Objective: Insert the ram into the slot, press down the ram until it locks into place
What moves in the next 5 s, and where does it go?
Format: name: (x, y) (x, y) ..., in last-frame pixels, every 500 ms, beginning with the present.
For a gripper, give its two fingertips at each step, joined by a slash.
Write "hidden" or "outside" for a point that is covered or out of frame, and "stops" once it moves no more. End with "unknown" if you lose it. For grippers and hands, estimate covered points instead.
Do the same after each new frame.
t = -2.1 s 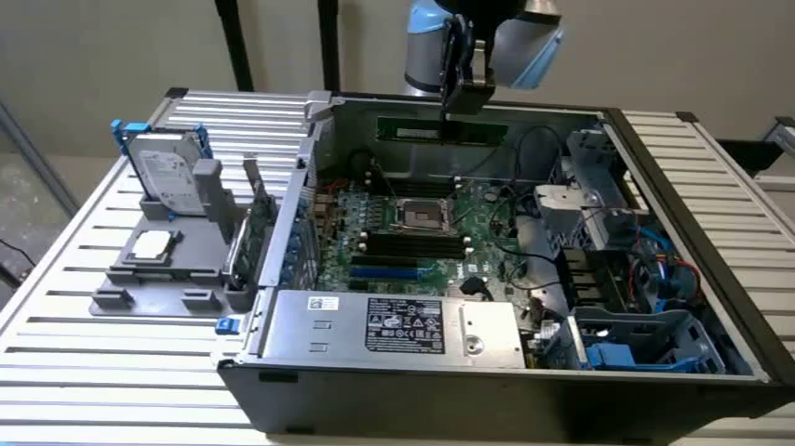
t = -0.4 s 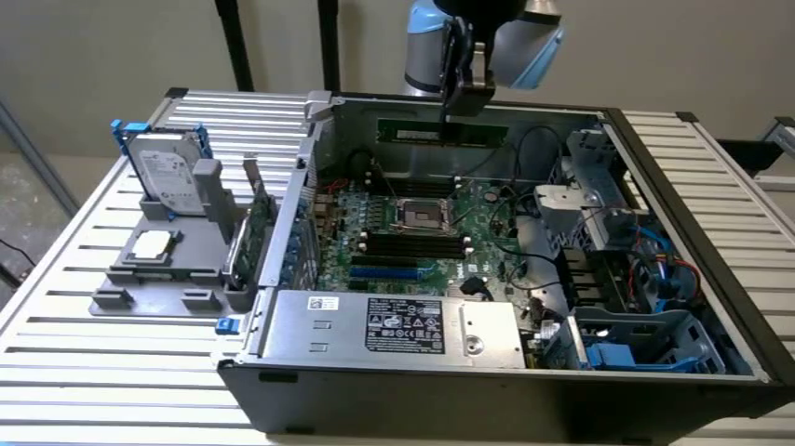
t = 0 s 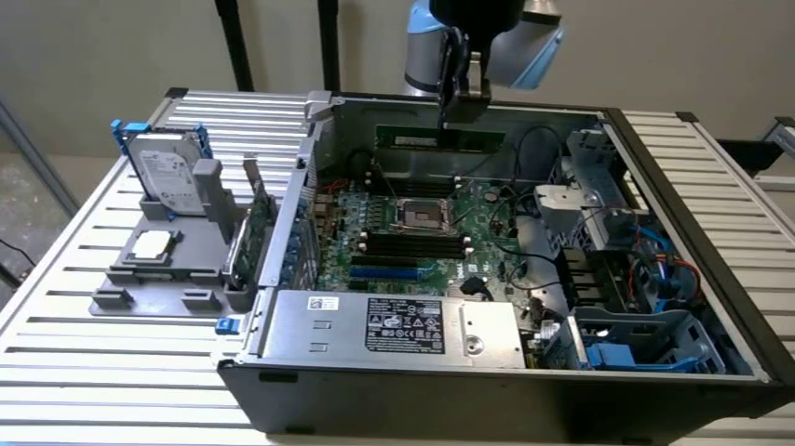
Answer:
green RAM stick: (440, 140) (428, 146) (421, 152) (417, 159) (417, 164) (416, 168) (415, 173) (414, 180) (414, 185) (415, 191) (418, 196)
gripper: (449, 133)/(449, 135) (439, 139)/(439, 141) (430, 146)/(430, 148) (428, 151)/(428, 153) (427, 156)/(427, 158) (425, 161)/(425, 163) (424, 166)/(424, 168) (423, 172)/(423, 174) (422, 177)/(422, 179) (422, 183)/(422, 185) (424, 189)/(425, 191)

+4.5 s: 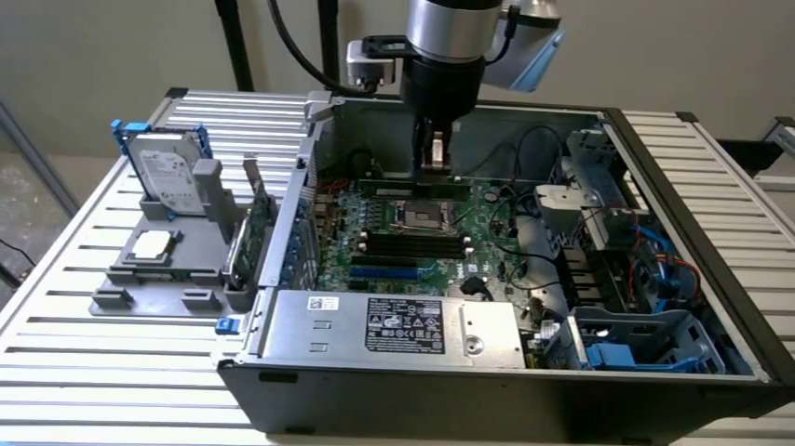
green RAM stick: (415, 191) (418, 196) (421, 201) (420, 206) (420, 212) (419, 218) (419, 223) (419, 225) (419, 228) stops
gripper: (422, 183)/(422, 185) (424, 189)/(425, 191) (426, 194)/(427, 196) (425, 200)/(426, 202) (425, 205)/(425, 207) (424, 210)/(424, 212) (423, 215)/(423, 217) (422, 217)/(423, 219) (422, 219)/(422, 221) stops

